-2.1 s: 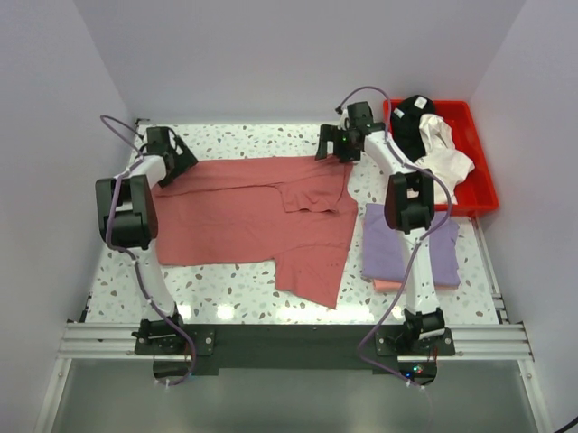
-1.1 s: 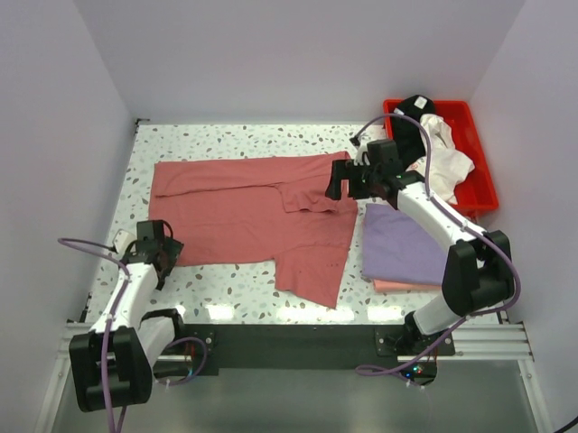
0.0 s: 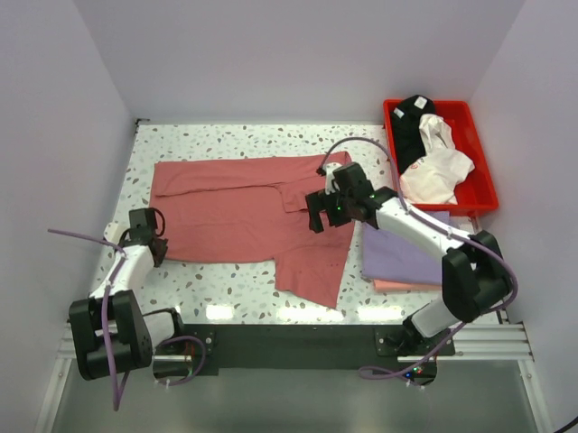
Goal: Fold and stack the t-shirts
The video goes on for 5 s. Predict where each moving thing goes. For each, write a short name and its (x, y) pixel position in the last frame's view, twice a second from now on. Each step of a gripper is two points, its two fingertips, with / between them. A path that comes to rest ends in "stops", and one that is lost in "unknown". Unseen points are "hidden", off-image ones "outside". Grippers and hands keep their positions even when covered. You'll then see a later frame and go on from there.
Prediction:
salmon red t-shirt: (260, 218) (260, 218) (260, 218) (262, 228) (260, 228) (260, 219) (257, 212) stops
robot's left gripper: (158, 255)/(158, 255) (157, 253)/(158, 253) (157, 252)/(157, 251) (155, 256)/(155, 256) (152, 260)/(152, 260) (155, 238)/(155, 238) (156, 225)/(156, 225) (155, 220)/(155, 220) (144, 228)/(156, 202) (169, 208)/(186, 184) (176, 221)/(195, 200)
robot's right gripper: (310, 226)/(335, 216) (305, 301)/(320, 279) (311, 306)/(320, 293) (323, 310)/(323, 310) (319, 294)/(320, 294) (322, 236)/(322, 236) (321, 206)/(322, 205) (322, 190)/(323, 190) (313, 183)/(323, 170) (295, 196)/(320, 189) (283, 209)/(306, 207)

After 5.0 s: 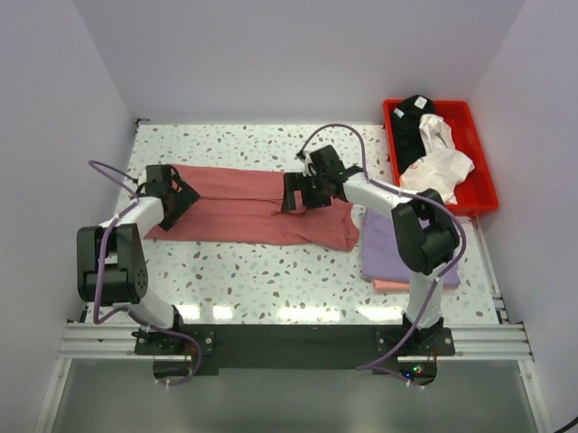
robot's left gripper: (176, 221)/(195, 200) (173, 222)/(192, 201) (171, 223)/(191, 203) (168, 219)/(189, 198) (168, 223)/(189, 203) (168, 223)/(189, 203) (167, 225)/(188, 205) stops
robot's right gripper: (283, 209)/(306, 207) (279, 213)/(302, 210) (256, 182)/(278, 181) (292, 199)/(318, 195) (329, 223)/(341, 221) (335, 225)/(336, 224) (339, 210)/(342, 209) (326, 212)/(354, 205) (313, 184)/(335, 182) (326, 185)/(337, 184) (327, 186)/(334, 186)

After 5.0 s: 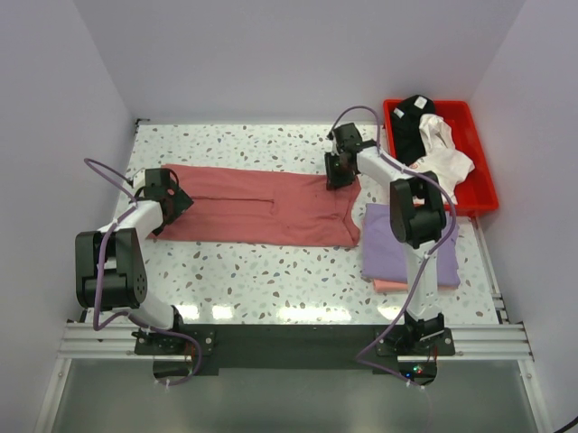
salmon red t-shirt: (256, 207) (256, 207) (256, 207) (256, 207) (256, 207) (256, 206) (255, 206) (253, 206) (262, 211) (274, 223) (274, 223)
robot's left gripper: (163, 226)/(185, 206) (164, 226)/(185, 206) (164, 227)/(185, 207) (162, 227)/(184, 207) (161, 228)/(183, 207) (160, 212)/(181, 191) (177, 191)/(197, 173) (184, 221)/(206, 203) (229, 260)/(249, 242) (271, 282)/(294, 266) (254, 273)/(283, 260)
robot's right gripper: (327, 187)/(334, 187) (330, 189)/(332, 189) (331, 188)/(331, 188) (331, 180)/(331, 180) (330, 172)/(331, 172) (316, 176)/(343, 174) (293, 229)/(319, 230) (296, 194)/(320, 197) (280, 165)/(301, 166) (268, 155)/(289, 155) (289, 145)/(315, 142)

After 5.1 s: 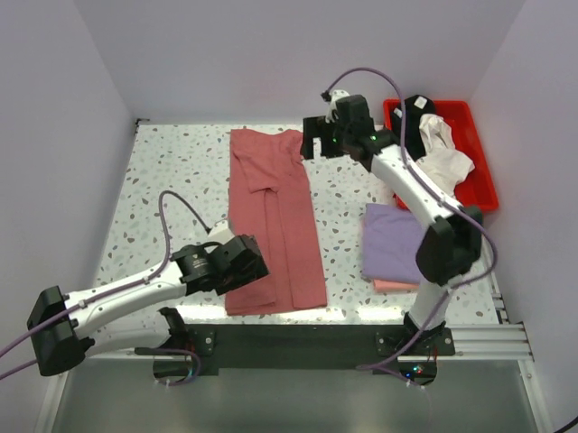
salmon red t-shirt: (274, 223) (274, 223) (274, 223) (274, 223) (273, 223) (272, 222) (270, 209) (270, 192) (270, 189) stops
robot's left gripper: (237, 283)/(266, 270) (219, 309)/(237, 301) (232, 310)/(233, 309) (238, 309)/(238, 309) (238, 309)/(238, 309) (237, 309)/(237, 309) (243, 256)/(243, 256) (233, 201)/(233, 201) (230, 188)/(230, 188) (231, 188)/(233, 187) (216, 192)/(241, 178)
robot's right gripper: (301, 152)/(329, 148) (313, 204)/(340, 203) (305, 249)/(330, 243) (304, 294)/(328, 280) (318, 305)/(329, 300) (317, 301)/(317, 301) (307, 245)/(307, 245) (304, 202)/(304, 202) (303, 185)/(303, 185) (307, 186)/(308, 186) (295, 190)/(318, 188)

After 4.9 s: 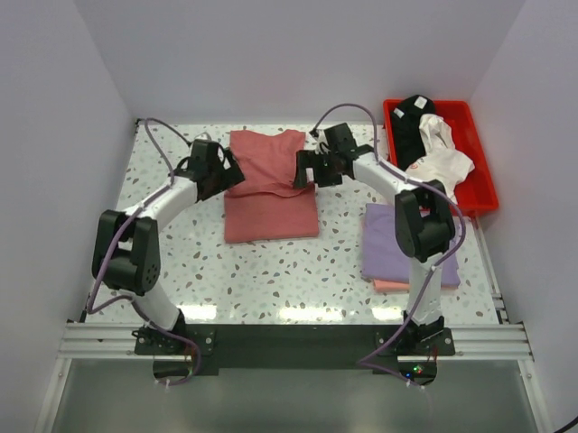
salmon red t-shirt: (270, 188) (270, 188) (270, 188) (270, 188) (270, 188) (270, 188) (269, 188) (270, 198) (273, 219) (272, 249) (271, 247)
robot's left gripper: (218, 190)/(242, 177) (207, 236)/(232, 221) (204, 243)/(229, 228) (207, 246)/(231, 230) (219, 248)/(234, 238) (230, 239)/(230, 239) (229, 241)/(229, 241) (228, 244)/(228, 244) (211, 242)/(211, 242) (207, 237)/(207, 237) (215, 219)/(215, 219)
robot's right gripper: (294, 187)/(317, 185) (267, 215)/(289, 207) (259, 202)/(282, 194) (261, 164)/(285, 158) (302, 177)/(327, 177) (305, 219)/(326, 219) (310, 230)/(320, 231) (310, 240)/(310, 240) (318, 270)/(318, 270) (322, 282)/(322, 282) (318, 250)/(318, 250)

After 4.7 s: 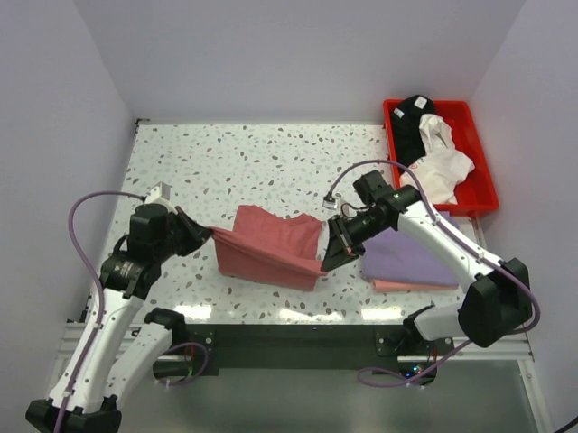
salmon red t-shirt: (272, 248) (270, 246) (271, 240) (273, 235) (273, 235) (273, 235) (273, 235) (269, 233) (289, 240) (336, 247) (372, 241)
robot's left gripper: (210, 230)/(210, 230) (217, 215)/(217, 215) (226, 202)/(226, 202) (233, 195)/(245, 188) (225, 188)/(248, 176) (203, 223)/(227, 209) (200, 233)/(224, 219) (202, 235)/(226, 221) stops
robot's right gripper: (323, 270)/(323, 270) (316, 239)/(316, 239) (316, 219)/(316, 219) (313, 200)/(327, 209) (314, 195)/(340, 194) (311, 226)/(337, 226) (305, 248)/(325, 249) (299, 244)/(311, 245) (317, 244)/(317, 244) (369, 234)/(370, 234) (396, 216)/(396, 216)

